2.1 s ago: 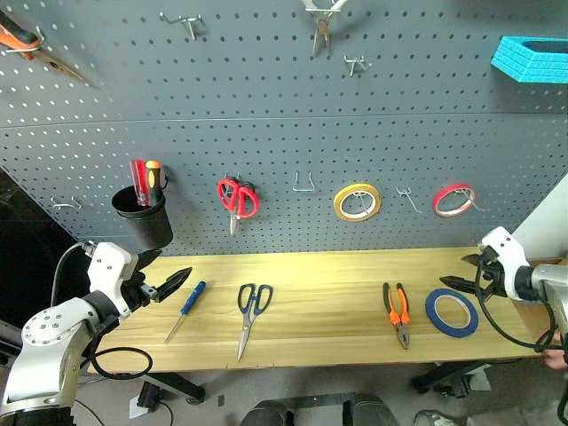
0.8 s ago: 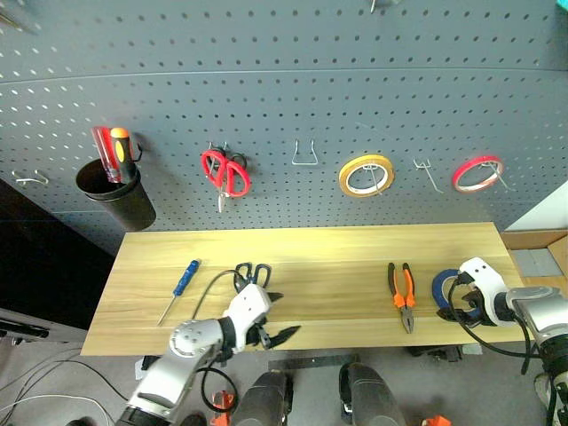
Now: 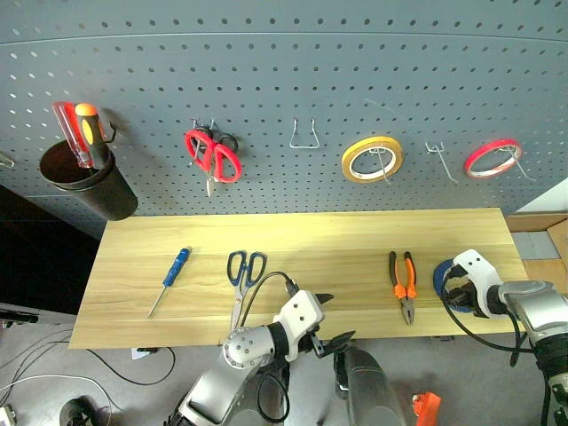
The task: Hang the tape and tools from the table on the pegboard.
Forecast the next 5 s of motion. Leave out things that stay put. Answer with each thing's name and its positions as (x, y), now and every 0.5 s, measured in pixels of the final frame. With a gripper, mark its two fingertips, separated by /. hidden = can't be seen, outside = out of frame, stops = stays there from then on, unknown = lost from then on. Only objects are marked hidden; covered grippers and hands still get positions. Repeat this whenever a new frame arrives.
blue tape roll: (459, 285) (471, 261) (455, 217) (441, 184) (431, 182) (421, 179) (417, 179) (429, 199) (431, 231) (434, 262) (437, 289)
orange and black pliers: (404, 288) (407, 287) (398, 281) (391, 276) stops
blue-handled scissors: (242, 285) (245, 283) (236, 287) (231, 288) stops
blue screwdriver: (170, 280) (173, 278) (163, 286) (156, 290) stops
left gripper: (335, 296)/(356, 331) (346, 264)/(366, 302) (341, 233)/(363, 270) (334, 215)/(358, 251) (329, 215)/(354, 250) (324, 214)/(350, 248) (319, 216)/(345, 250) (306, 242)/(327, 276) (307, 252)/(326, 287) (307, 262)/(325, 298) (308, 270)/(325, 307)
right gripper: (454, 291)/(443, 300) (463, 274)/(453, 281) (442, 230)/(430, 240) (424, 200)/(413, 211) (415, 198)/(403, 209) (406, 196)/(394, 207) (406, 197)/(385, 216) (426, 225)/(394, 253) (431, 248)/(400, 272) (436, 272)/(407, 290) (436, 292)/(407, 305)

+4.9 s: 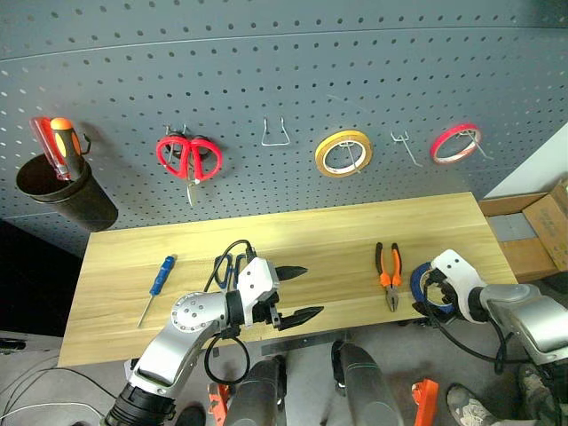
blue tape roll: (436, 288) (443, 278) (450, 264) (439, 210) (423, 166) (410, 163) (406, 160) (408, 159) (398, 158) stops
orange and black pliers: (390, 276) (392, 277) (393, 278) (392, 277) (390, 276) (390, 276) (390, 277) (392, 276) (388, 274) (387, 272) (364, 253)
left gripper: (308, 270)/(324, 307) (308, 255)/(325, 292) (307, 236)/(325, 273) (306, 213)/(328, 247) (300, 205)/(323, 236) (293, 211)/(317, 242) (288, 218)/(310, 251) (278, 255)/(296, 288) (280, 255)/(299, 288) (280, 253)/(300, 287) (270, 217)/(296, 246)
right gripper: (440, 291)/(412, 305) (439, 285)/(418, 297) (443, 277)/(432, 286) (428, 224)/(416, 234) (409, 180)/(398, 190) (412, 207)/(394, 226) (427, 240)/(402, 272) (406, 264)/(378, 276) (404, 269)/(378, 276) (395, 273)/(380, 277) (374, 255)/(363, 274)

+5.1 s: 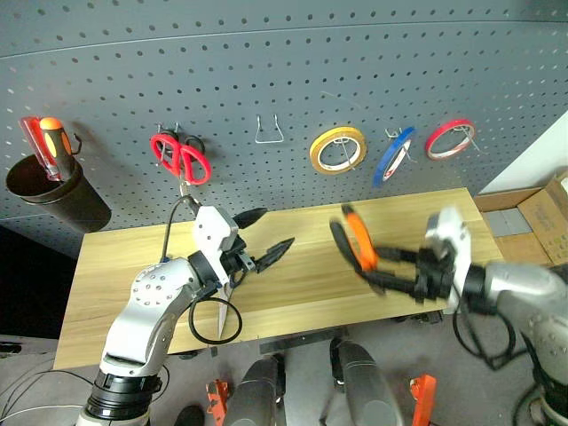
blue tape roll: (394, 157) (410, 161) (426, 161) (426, 162) (422, 163) (418, 163) (414, 164) stops
orange and black pliers: (359, 249) (314, 62) (263, 60) (277, 74) (290, 99) (301, 114) (298, 117) stops
blue-handled scissors: (225, 290) (235, 285) (240, 283) (240, 283) (241, 284) (241, 284) (240, 285) (239, 286) (238, 286) (241, 283) (235, 257)
blue screwdriver: (153, 290) (162, 286) (168, 280) stops
left gripper: (268, 209)/(295, 238) (233, 184)/(275, 210) (198, 177)/(247, 197) (201, 178)/(250, 197) (197, 185)/(243, 204) (192, 203)/(236, 219) (202, 252)/(237, 261) (214, 290)/(252, 296) (219, 291)/(256, 296) (228, 292)/(247, 294) (224, 271)/(234, 273)
right gripper: (370, 251)/(359, 273) (328, 75)/(300, 100) (282, 65)/(251, 91) (296, 78)/(269, 102) (310, 99)/(279, 126) (323, 130)/(290, 162) (312, 226)/(296, 262) (289, 255)/(279, 301) (299, 255)/(287, 299) (318, 263)/(308, 305) (324, 261)/(315, 301)

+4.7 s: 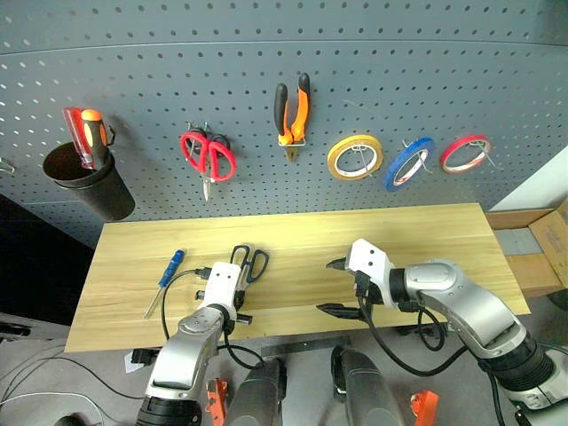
blue tape roll: (409, 164) (415, 166) (420, 168) (423, 170) (418, 170) (414, 171) (419, 174) (412, 171) (417, 173) (421, 174) (427, 176)
orange and black pliers: (292, 117) (299, 117) (306, 118) (310, 118) (305, 121) (303, 123) (311, 124) (302, 123) (307, 123) (313, 123) (319, 123)
blue-handled scissors: (242, 280) (229, 242) (216, 203) (213, 183) (216, 182) (216, 179) (229, 175) (217, 177) (223, 176) (229, 175) (235, 174)
blue screwdriver: (165, 282) (168, 281) (171, 280) (173, 280) (171, 281) (171, 282) (177, 278) (171, 281) (169, 254) (167, 226) (149, 162)
left gripper: (233, 293)/(241, 294) (219, 257)/(229, 259) (205, 221)/(217, 225) (201, 201)/(215, 205) (196, 202)/(217, 206) (171, 233)/(204, 233) (163, 264)/(199, 264) (163, 266)/(197, 268) (161, 238)/(189, 239) (159, 209)/(181, 210) (139, 142)/(161, 144)
right gripper: (326, 265)/(316, 306) (323, 258)/(314, 298) (320, 250)/(313, 290) (318, 245)/(311, 285) (316, 244)/(309, 284) (304, 257)/(298, 299) (279, 259)/(265, 301) (283, 263)/(268, 305) (276, 242)/(263, 290) (269, 222)/(258, 275) (262, 205)/(252, 263)

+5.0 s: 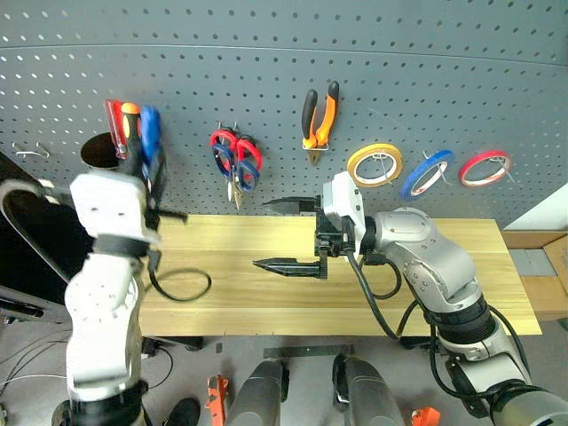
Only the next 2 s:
blue tape roll: (427, 176) (423, 173) (418, 172) (413, 171) (413, 175)
orange and black pliers: (319, 123) (313, 123) (307, 122) (301, 123) (304, 128)
blue-handled scissors: (235, 174) (229, 174) (224, 176) (216, 178) (221, 181)
blue screwdriver: (149, 162) (98, 103) (84, 120) (100, 161) (121, 171)
left gripper: (139, 142)/(161, 144) (85, 86)/(109, 89) (61, 92)/(98, 96) (104, 138)/(154, 151) (160, 210)/(200, 219)
right gripper: (262, 205)/(252, 263) (256, 152)/(232, 203) (256, 130)/(227, 177) (278, 157)/(256, 203) (336, 207)/(315, 236)

